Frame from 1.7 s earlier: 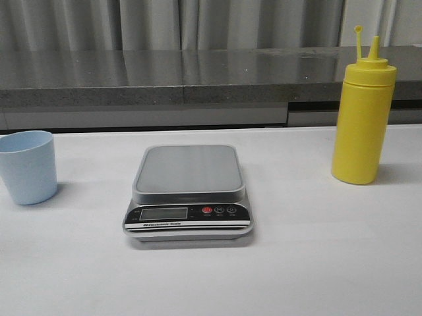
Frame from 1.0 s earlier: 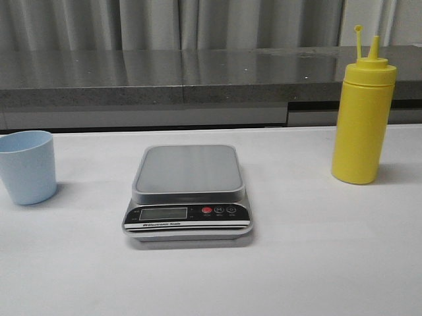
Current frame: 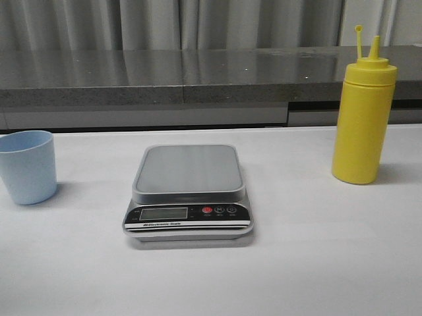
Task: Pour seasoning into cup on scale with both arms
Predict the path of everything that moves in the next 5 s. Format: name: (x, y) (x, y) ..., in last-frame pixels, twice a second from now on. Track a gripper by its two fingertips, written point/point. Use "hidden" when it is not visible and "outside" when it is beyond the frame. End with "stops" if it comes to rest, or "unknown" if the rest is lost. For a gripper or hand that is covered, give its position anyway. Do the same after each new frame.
light blue cup: (27, 167) (27, 167) (27, 167) (27, 167) (25, 165) (60, 129) (164, 96) (190, 134) (190, 137) stops
robot's left gripper: outside outside outside outside outside (28, 108)/(30, 108) (143, 85)/(145, 85) (159, 119)/(161, 119) (140, 118)/(162, 119) (135, 47)/(158, 45) (35, 33)/(36, 33)

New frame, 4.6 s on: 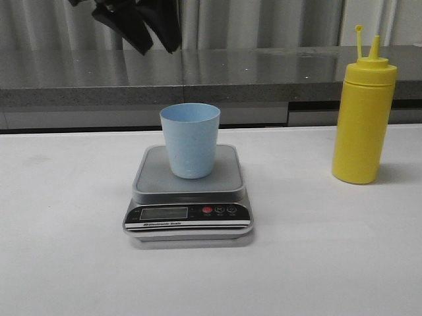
robot's left gripper: (126, 34)/(148, 32) outside outside stops
robot's right gripper: outside outside outside outside outside outside outside (409, 101)/outside (377, 135)/outside (364, 137)/(411, 137) (345, 122)/(388, 122)

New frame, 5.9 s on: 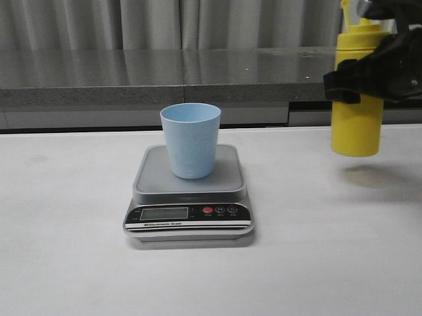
yellow squeeze bottle: (359, 88) (322, 54) (314, 47) (296, 49) (309, 30) (306, 23) (320, 16) (391, 35) (411, 78) (400, 101) (393, 117)
robot's right gripper: (335, 95)/(369, 92) (294, 70)/(323, 52) (292, 62)/(307, 27) (285, 80)/(280, 41) (298, 54)/(284, 16) (301, 50)/(288, 10) (290, 19)/outside (372, 42)/(411, 35) (395, 76)/outside (380, 116)/(411, 116) (371, 120)/(408, 121)

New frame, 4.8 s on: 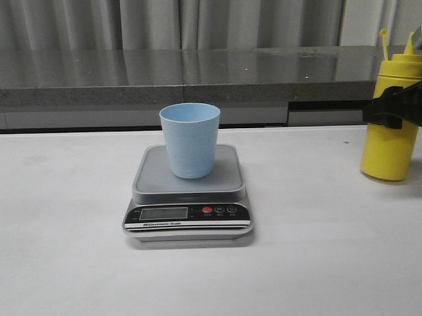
robot's right gripper: (374, 119)/(405, 119) (374, 127)/(413, 129) (392, 123)/outside outside outside outside stops

